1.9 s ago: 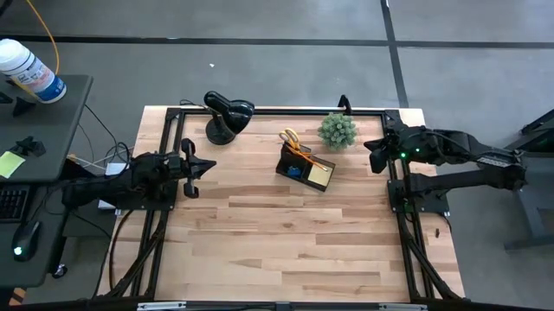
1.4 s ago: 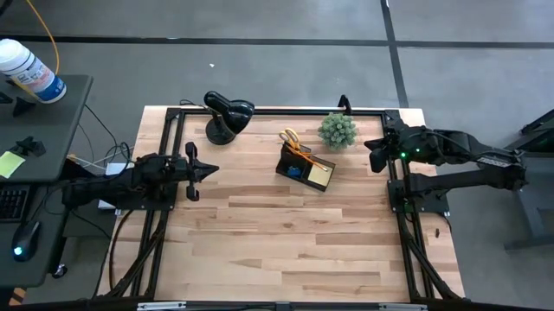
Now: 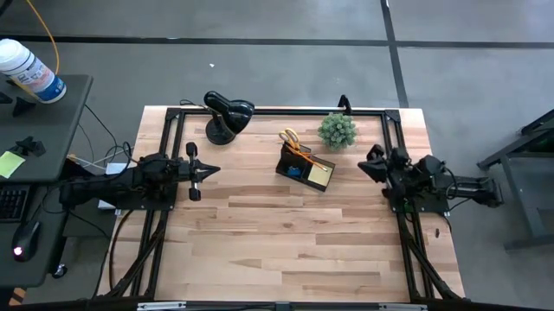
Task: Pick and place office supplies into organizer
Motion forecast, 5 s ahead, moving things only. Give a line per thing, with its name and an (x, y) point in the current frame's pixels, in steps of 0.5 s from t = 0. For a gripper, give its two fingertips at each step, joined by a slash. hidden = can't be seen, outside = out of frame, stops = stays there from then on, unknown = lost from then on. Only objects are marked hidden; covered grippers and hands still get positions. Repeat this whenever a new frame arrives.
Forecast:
robot's right gripper: (358, 162)/(358, 162) (348, 178)/(348, 178) stops

